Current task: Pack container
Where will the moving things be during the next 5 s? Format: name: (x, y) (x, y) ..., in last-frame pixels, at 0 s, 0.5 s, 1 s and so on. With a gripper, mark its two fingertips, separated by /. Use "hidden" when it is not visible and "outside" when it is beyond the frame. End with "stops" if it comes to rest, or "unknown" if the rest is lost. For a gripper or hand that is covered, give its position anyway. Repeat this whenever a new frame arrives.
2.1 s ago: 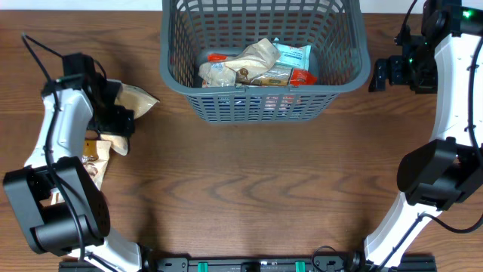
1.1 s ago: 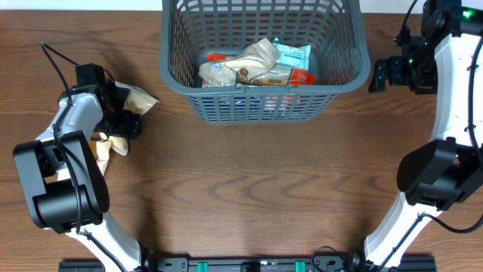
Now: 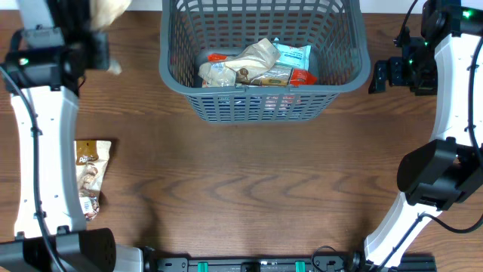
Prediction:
plain beige pouch: (103, 27) (182, 34) (262, 41) (267, 53) (266, 71) stops
robot's left gripper: (90, 36)/(100, 37) (200, 6)/(208, 13) (238, 45)/(241, 52) (228, 34)/(244, 67) outside/(203, 25) (19, 89)/(79, 88) (65, 177)/(116, 171) (65, 182)/(110, 175) (64, 172)/(104, 164) (56, 181)/(95, 171) (67, 184)/(105, 173)
robot's right gripper: (373, 91)/(412, 94) (373, 91)/(412, 94) (373, 92)/(412, 95) (373, 92)/(412, 95) (373, 92)/(412, 95) (373, 90)/(412, 92) (374, 81)/(413, 84) stops

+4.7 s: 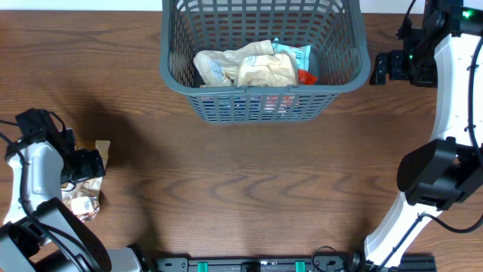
snack bag with brown label: (79, 183) (85, 182) (90, 181) (94, 171) (101, 115) (157, 54) (195, 48) (226, 56) (231, 62) (231, 69) (231, 69)
robot's left gripper: (58, 180)/(97, 170) (71, 183)/(103, 174) (87, 182)/(103, 177) (98, 168)/(100, 167) (97, 107)/(100, 107) (150, 19)/(152, 20) (227, 7)/(229, 10) (237, 46)/(243, 66) (219, 19)/(239, 56) outside outside/(126, 7)
robot's right gripper: (374, 82)/(413, 84) (374, 82)/(413, 84) (375, 85)/(414, 87) (375, 84)/(415, 87) (375, 84)/(415, 86) (375, 84)/(415, 86) (375, 84)/(415, 87) (375, 84)/(415, 87) (376, 82)/(415, 85) (382, 78)/(421, 81) (391, 54)/(432, 56)

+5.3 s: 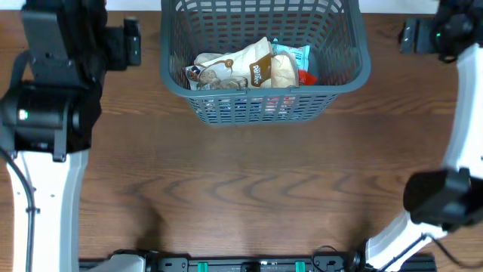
robot's left gripper: (64, 25)/(123, 27) (107, 101)/(153, 101) (110, 136)/(156, 137) (118, 145)/(161, 147) stops
robot's right gripper: (407, 34)/(453, 36) (391, 68)/(442, 70) (367, 146)/(415, 150) (362, 164)/(408, 168) (362, 164)/(408, 169) (361, 168)/(407, 172) (347, 155)/(390, 153) (337, 153)/(378, 150) (344, 151)/(386, 151) stops

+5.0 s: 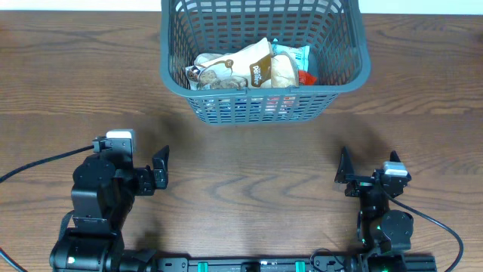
robot's left gripper: (117, 145)/(161, 147) (118, 145)/(161, 147) (89, 143)/(141, 144) (96, 148)/(143, 144) (113, 157)/(151, 150) (123, 154)/(163, 154) (133, 152)/(174, 158) stops

